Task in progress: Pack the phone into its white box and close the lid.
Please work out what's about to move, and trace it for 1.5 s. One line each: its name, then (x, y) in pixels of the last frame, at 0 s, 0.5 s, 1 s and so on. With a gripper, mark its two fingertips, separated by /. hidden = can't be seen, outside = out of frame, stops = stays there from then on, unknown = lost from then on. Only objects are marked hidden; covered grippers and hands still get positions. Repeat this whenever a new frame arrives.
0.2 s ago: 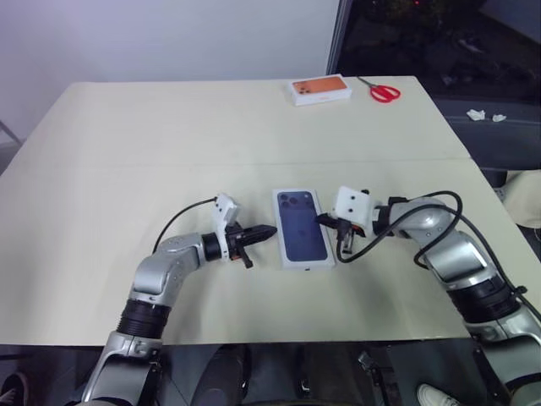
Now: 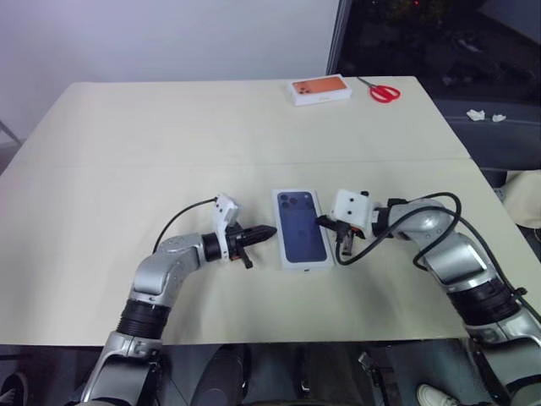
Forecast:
left gripper: (276, 228)/(277, 230) (287, 198)/(288, 200) (283, 236)/(283, 238) (229, 207)/(244, 224)
right gripper: (316, 220)/(315, 222) (312, 199)/(311, 200) (320, 236)/(319, 238) (323, 202)/(315, 229)

